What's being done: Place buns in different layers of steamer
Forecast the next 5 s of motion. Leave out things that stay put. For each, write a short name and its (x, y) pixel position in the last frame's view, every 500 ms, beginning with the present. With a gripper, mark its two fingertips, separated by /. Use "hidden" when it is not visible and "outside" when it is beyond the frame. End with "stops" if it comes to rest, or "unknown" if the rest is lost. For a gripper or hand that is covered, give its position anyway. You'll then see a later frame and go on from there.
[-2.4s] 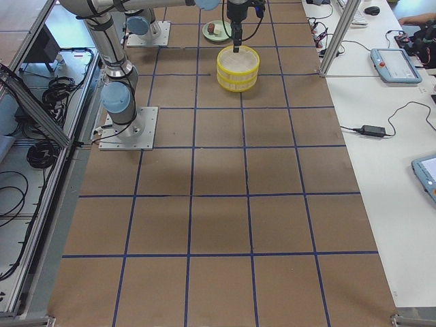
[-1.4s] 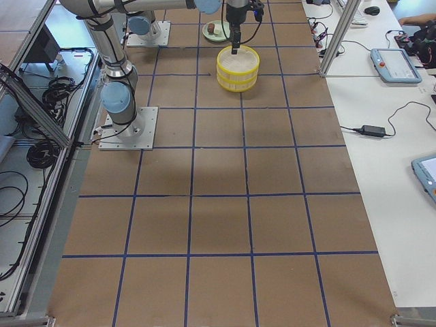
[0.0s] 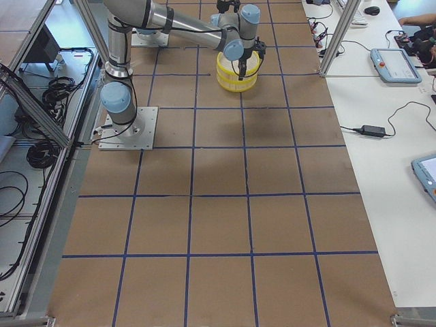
yellow steamer layer: (238, 64) (241, 65) (243, 65) (246, 68) (245, 88) (244, 99) (244, 95) (246, 81) (243, 72) (240, 63) (238, 63)
robot's left gripper: (218, 21)/(217, 29) (216, 25)/(215, 33) (221, 22)/(221, 25) (235, 14)/(235, 15) (243, 30)/(245, 31) (238, 51)/(243, 54) (238, 40)/(244, 47) (226, 20)/(227, 30) (215, 21)/(214, 30) (211, 22)/(210, 32) (210, 24)/(209, 33)
robot's right gripper: (240, 67)/(240, 79) (239, 75)/(240, 79) (241, 75)/(241, 76) (249, 86)/(250, 87) (249, 107)/(250, 109) (248, 111)/(248, 112) (248, 109)/(248, 111) (246, 90)/(245, 91) (236, 73)/(235, 74) stops

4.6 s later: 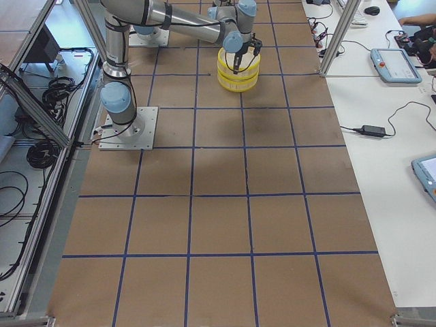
robot's left gripper: (211, 22)/(210, 32) (210, 24)/(209, 33) (214, 24)/(214, 28) (228, 19)/(228, 20) (237, 15)/(238, 16) (240, 19)/(241, 20) (242, 31)/(243, 31) (238, 40)/(243, 41) (238, 31)/(244, 35) outside/(234, 3) outside
robot's right gripper: (235, 72)/(235, 73) (235, 74)/(234, 75) (234, 75)/(234, 76) (236, 74)/(235, 75) (236, 74)/(235, 76) (244, 70)/(242, 78) (243, 44)/(241, 55) (226, 31)/(227, 45) (231, 36)/(233, 50) stops

